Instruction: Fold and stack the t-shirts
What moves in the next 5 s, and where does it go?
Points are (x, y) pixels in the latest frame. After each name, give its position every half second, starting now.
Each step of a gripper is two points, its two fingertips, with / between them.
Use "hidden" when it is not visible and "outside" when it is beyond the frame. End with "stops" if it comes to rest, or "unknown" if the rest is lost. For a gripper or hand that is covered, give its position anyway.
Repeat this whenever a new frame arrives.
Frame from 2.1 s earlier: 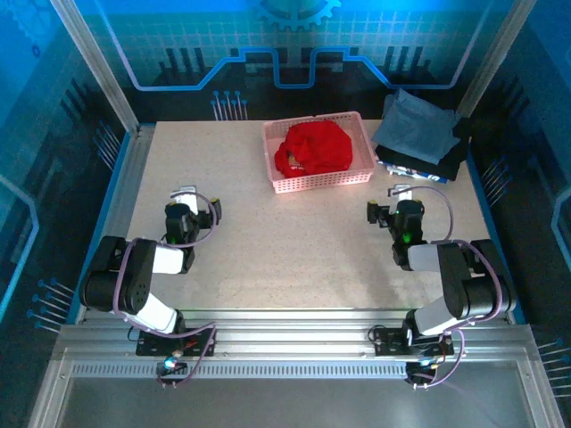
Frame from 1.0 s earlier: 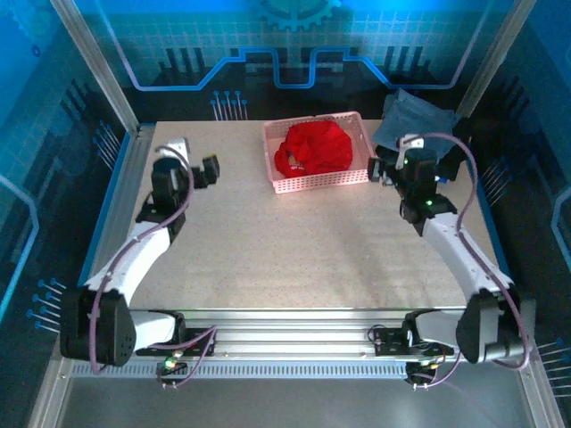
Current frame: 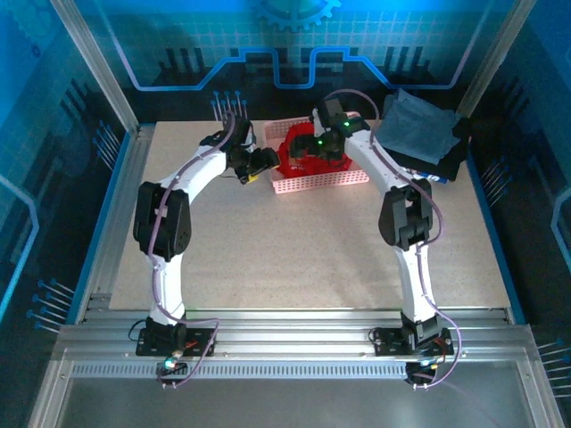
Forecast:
red t-shirt with bear print: (314, 149) (304, 145) (304, 146) (340, 165) (353, 189) (309, 161) (298, 192) stops
pink plastic basket: (319, 152) (306, 148) (280, 147) (204, 161) (174, 167) (164, 167) (157, 161) (149, 152) stops
robot's left gripper: (257, 176)/(276, 166) (263, 182)/(274, 175) (247, 182)/(249, 180) (184, 202)/(186, 199) (171, 212)/(172, 210) (166, 214)/(167, 211) (166, 206)/(166, 203) (169, 202)/(170, 187) (182, 180)/(193, 152) (250, 204)/(270, 192) (267, 199)/(267, 199)
robot's right gripper: (294, 153)/(321, 155) (302, 156)/(315, 160) (297, 96)/(298, 97) outside (326, 60)/(327, 60) (321, 115)/(322, 115) (301, 183)/(330, 186) (336, 207)/(364, 213) (332, 218)/(358, 224) (310, 231)/(334, 227) (324, 214)/(324, 214)

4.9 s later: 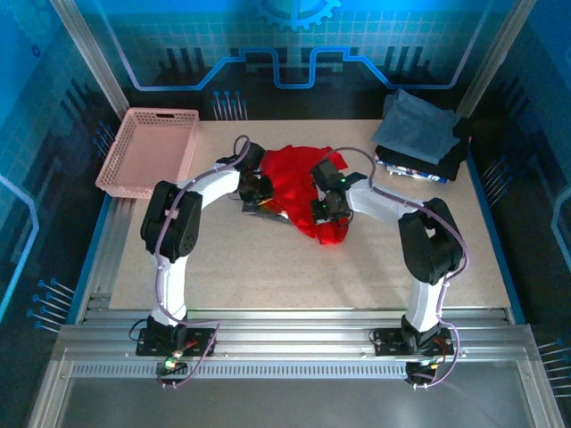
red t-shirt with bear print: (298, 190) (303, 173) (306, 146) (307, 153) (309, 174) (306, 184) (305, 185) (305, 185) (305, 184) (305, 182) (310, 192)
robot's left gripper: (267, 199)/(269, 198) (237, 156)/(238, 156) (227, 114)/(227, 113) (211, 101)/(212, 101) (245, 110)/(248, 109) (213, 167)/(238, 151) (220, 230)/(236, 214) (226, 228)/(239, 214) (232, 219)/(232, 219) (209, 167)/(209, 167) (201, 190)/(204, 189)
robot's right gripper: (322, 217)/(323, 217) (353, 158)/(354, 158) (379, 99)/(380, 99) (399, 99)/(399, 99) (385, 90)/(391, 94) (338, 165)/(355, 169) (327, 245)/(337, 251) (315, 249)/(326, 254) (323, 242)/(324, 242) (369, 178)/(369, 179) (372, 208)/(373, 208)

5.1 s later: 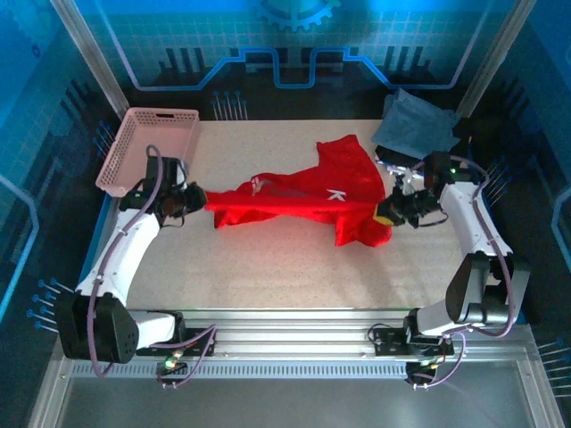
red t-shirt with bear print: (311, 194) (315, 208) stops
robot's left gripper: (197, 200)/(201, 198) (205, 230)/(217, 220) (231, 268)/(238, 261) (234, 264)/(240, 257) (236, 263)/(236, 263) (231, 245)/(231, 245) (232, 245)/(232, 245) (233, 245)/(233, 245) (233, 245)/(233, 245) (228, 240)/(228, 239) (229, 239)/(229, 239)
robot's right gripper: (374, 217)/(375, 217) (381, 230)/(382, 231) (382, 231)/(383, 232) (381, 233)/(382, 234) (381, 233)/(382, 233) (389, 242)/(398, 248) (383, 251)/(390, 257) (378, 248)/(385, 254) (381, 251)/(382, 251) (399, 236)/(399, 236) (370, 250)/(381, 253)

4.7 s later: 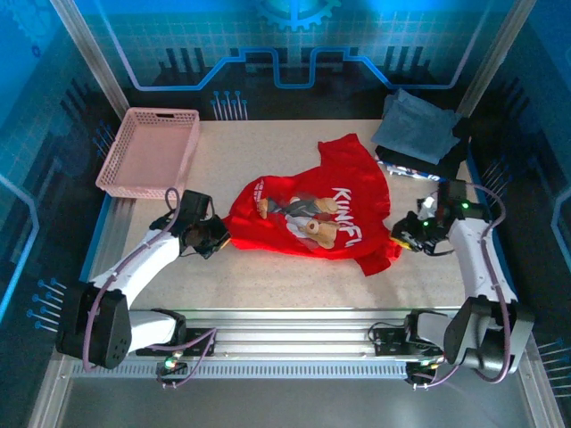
robot's left gripper: (227, 239)/(227, 239) (230, 239)/(230, 239) (229, 239)/(229, 238) (226, 239)/(226, 239) (207, 214)/(207, 214) (195, 204)/(195, 204) (194, 210)/(194, 210) (194, 213)/(194, 213) (196, 217)/(196, 217) (196, 218)/(196, 218) (185, 213)/(186, 212)
robot's right gripper: (392, 237)/(397, 240) (371, 255)/(382, 257) (373, 256)/(384, 256) (379, 250)/(380, 250) (389, 222)/(389, 222) (380, 248)/(381, 248) (383, 262)/(387, 263) (369, 262)/(384, 267) (362, 269)/(378, 271) (365, 274)/(374, 275) (381, 239)/(382, 240)

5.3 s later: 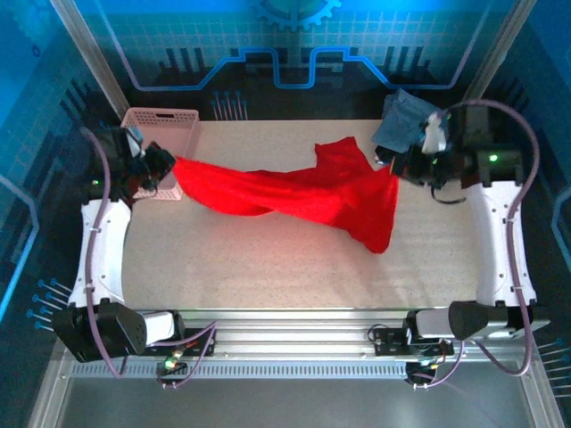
red t-shirt with bear print: (300, 190) (296, 139) (303, 133) (294, 162) (276, 187) (270, 198) (270, 203) (270, 203) (272, 203) (278, 200) (288, 204)
robot's left gripper: (172, 160)/(172, 159) (137, 71)/(137, 71) (113, 52)/(114, 52) (105, 54)/(106, 54) (162, 79)/(163, 79) (171, 96)/(188, 75) (182, 202)/(202, 181) (169, 236)/(184, 217) (172, 236)/(178, 226) (181, 237)/(181, 237) (187, 240)/(187, 240)
robot's right gripper: (392, 170)/(393, 171) (444, 78)/(445, 79) (515, 43)/(515, 43) (487, 37)/(487, 38) (386, 73)/(386, 73) (347, 84)/(376, 92) (343, 238)/(369, 248) (335, 263)/(360, 271) (347, 261)/(354, 264) (367, 247)/(368, 247) (383, 248)/(383, 248)

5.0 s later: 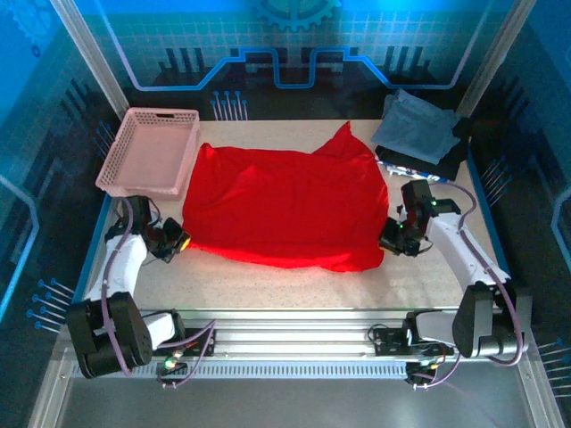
red t-shirt with bear print: (288, 204) (288, 191) (287, 184) (287, 184) (287, 183) (290, 185) (296, 202) stops
robot's left gripper: (187, 240)/(187, 240) (194, 193)/(195, 192) (195, 176)/(196, 176) (192, 186)/(203, 170) (205, 202)/(216, 188) (206, 209)/(217, 196) (209, 223)/(220, 211) (213, 222)/(224, 210) (222, 223)/(233, 212) stops
robot's right gripper: (383, 247)/(383, 247) (371, 201)/(371, 201) (361, 171)/(367, 175) (357, 188)/(370, 197) (343, 215)/(350, 220) (352, 206)/(353, 206) (350, 231)/(354, 235) (364, 230)/(374, 235) (365, 232)/(372, 236) (371, 222)/(371, 222) (377, 228)/(378, 229)

